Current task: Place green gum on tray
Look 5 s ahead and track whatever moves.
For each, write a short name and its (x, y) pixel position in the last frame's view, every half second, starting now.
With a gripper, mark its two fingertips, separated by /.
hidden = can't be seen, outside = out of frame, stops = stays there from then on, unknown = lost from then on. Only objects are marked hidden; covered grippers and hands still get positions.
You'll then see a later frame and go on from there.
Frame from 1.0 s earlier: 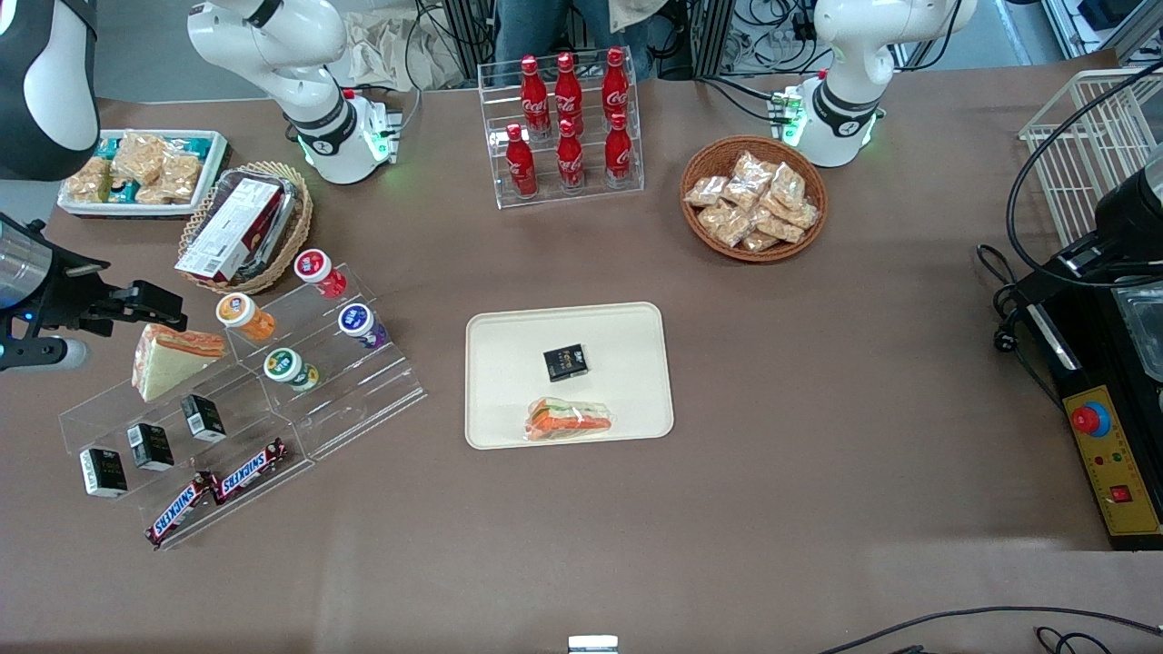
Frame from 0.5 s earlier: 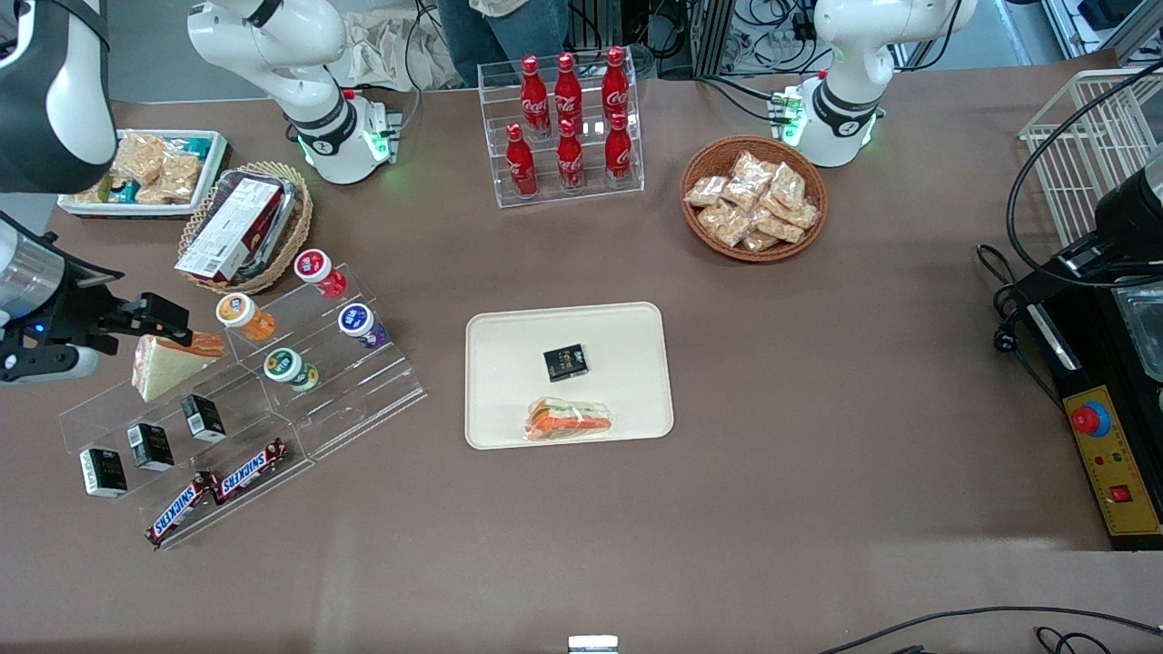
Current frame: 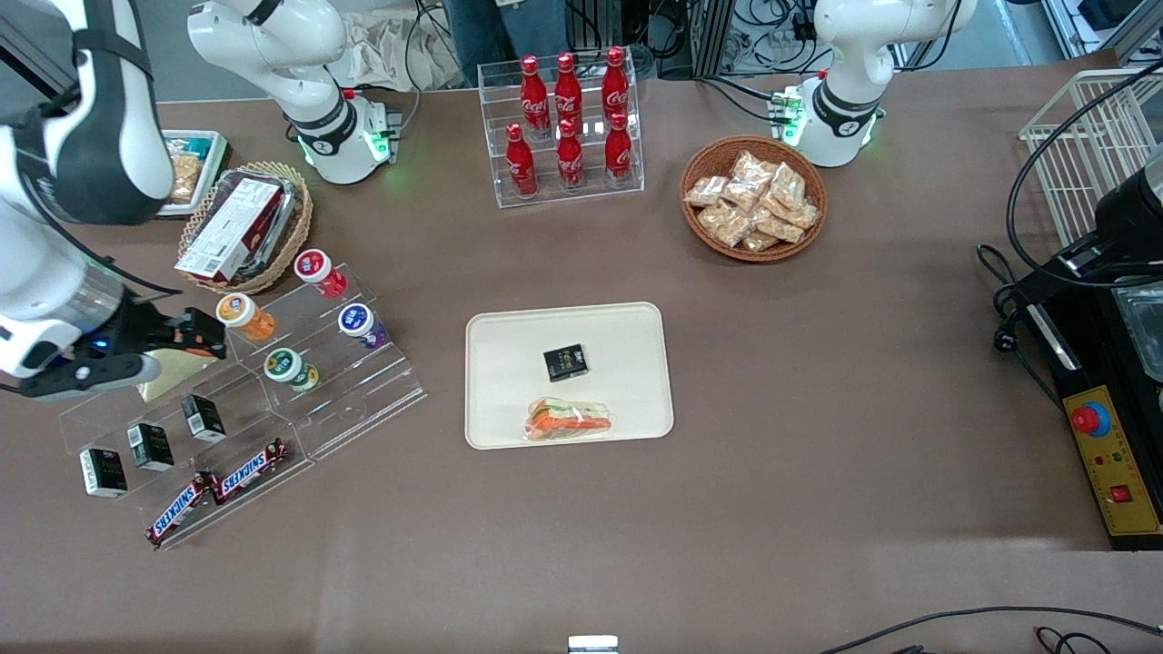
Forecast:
green gum bottle: (291, 369) (291, 369) (291, 369) (291, 369) (291, 369) (294, 370) (293, 369) (275, 356) (332, 349) (408, 333) (455, 334)
gripper: (158, 367)/(222, 353) (216, 362)/(272, 347) (241, 364)/(294, 349) (256, 373)/(307, 358) (266, 373)/(316, 357) (277, 371)/(311, 361) (276, 370)/(306, 361) (253, 357)/(286, 346) (310, 348)/(344, 339) (392, 324)/(425, 320) (444, 326)/(475, 322)

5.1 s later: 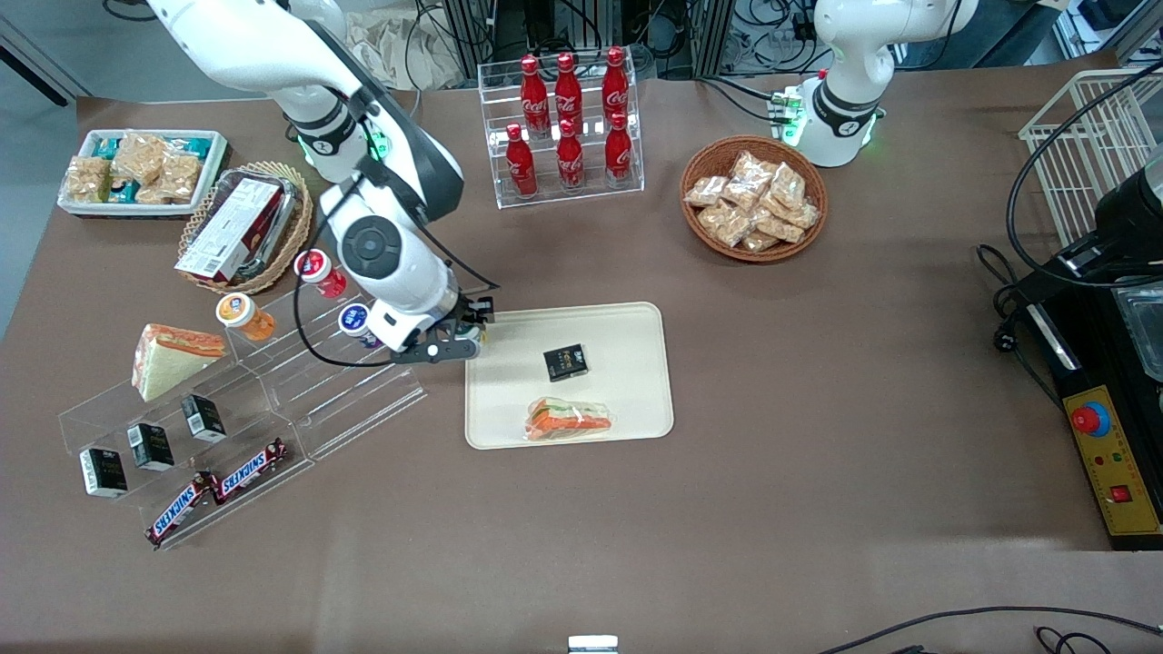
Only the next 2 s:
gripper: (453, 328)/(484, 325) (469, 340)/(498, 336) (478, 341)/(506, 337) (461, 355)/(508, 351) (397, 363)/(452, 355)

